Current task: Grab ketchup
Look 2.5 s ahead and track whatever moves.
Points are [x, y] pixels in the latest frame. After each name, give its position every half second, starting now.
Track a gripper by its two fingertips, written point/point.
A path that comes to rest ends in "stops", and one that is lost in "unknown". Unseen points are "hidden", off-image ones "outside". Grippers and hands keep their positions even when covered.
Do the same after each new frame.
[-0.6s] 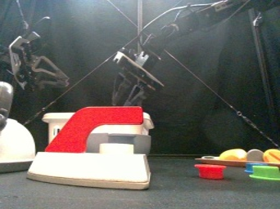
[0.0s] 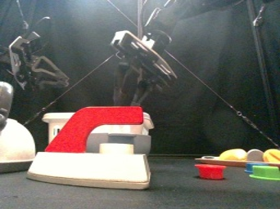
gray bowl: [119, 150] [119, 150] [120, 149] [127, 150] stops
right gripper: [116, 115]/[131, 117] [116, 137]/[133, 140] [112, 147]/[133, 151] [113, 154]/[136, 157] [118, 156]/[132, 158] [119, 150]/[127, 151]

